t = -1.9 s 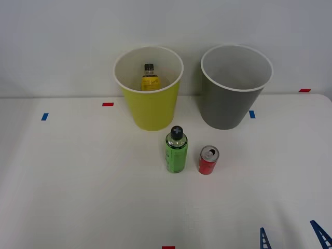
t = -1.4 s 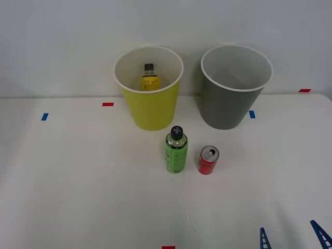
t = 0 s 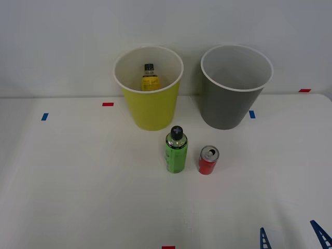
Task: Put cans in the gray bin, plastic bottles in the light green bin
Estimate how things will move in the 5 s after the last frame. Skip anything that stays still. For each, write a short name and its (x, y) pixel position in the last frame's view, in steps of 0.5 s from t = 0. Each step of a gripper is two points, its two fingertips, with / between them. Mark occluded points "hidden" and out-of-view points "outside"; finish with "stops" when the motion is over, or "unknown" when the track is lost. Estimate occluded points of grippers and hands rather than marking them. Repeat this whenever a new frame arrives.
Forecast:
robot's right gripper: (265, 232)/(311, 226) (265, 232)/(311, 226) (265, 232)/(311, 226) (266, 233)/(311, 229) (258, 229)/(301, 219) (233, 220)/(271, 208) (212, 188)/(246, 178) (198, 171)/(230, 161) (195, 161)/(226, 151) (193, 158)/(223, 148) (190, 157)/(221, 146)

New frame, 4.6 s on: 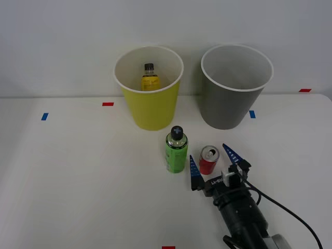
red soda can: (209, 160) (209, 160) (209, 160) (209, 158) (213, 158) (231, 167) (252, 153) (251, 107) (245, 50) (244, 29) (247, 33)
robot's right gripper: (192, 158)/(223, 147) (190, 156)/(220, 146) (191, 157)/(220, 146) (200, 152)/(209, 149) (210, 151)/(211, 150) (227, 159)/(228, 159) (250, 146)/(251, 146) (245, 90)/(246, 90) (244, 38)/(245, 38) (241, 19)/(242, 19) (246, 28)/(248, 28)

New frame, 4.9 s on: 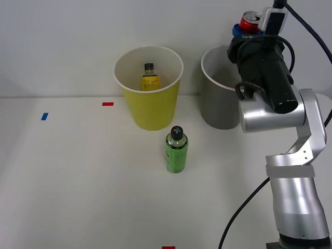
red soda can: (246, 32) (247, 35) (242, 63) (238, 82) hidden hidden hidden hidden hidden hidden hidden
robot's right gripper: (246, 26)/(247, 26) (246, 28)/(247, 29) (236, 28)/(257, 29) (228, 28)/(265, 29) (231, 26)/(269, 27) (263, 36)/(307, 37) (284, 91)/outside (285, 138)/outside (282, 182)/(330, 185) (283, 215)/(331, 218) (290, 230)/outside

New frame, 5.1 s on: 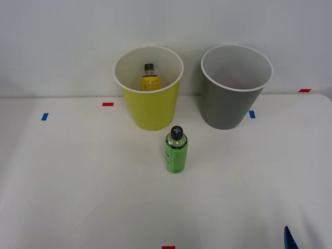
robot's right gripper: (289, 232)/outside (279, 235)/(320, 239) (277, 235)/(314, 241) (272, 238)/(307, 241) (270, 243)/(309, 241) (269, 241)/(308, 237) (258, 234)/(292, 232) (258, 234)/(293, 232) (259, 236)/(296, 232) stops

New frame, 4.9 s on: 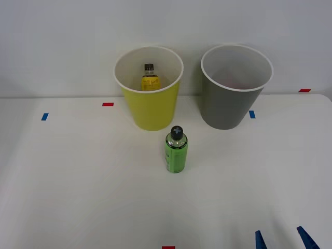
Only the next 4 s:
robot's right gripper: (260, 236)/(298, 232) (263, 234)/(307, 230) (265, 233)/(311, 230) stops

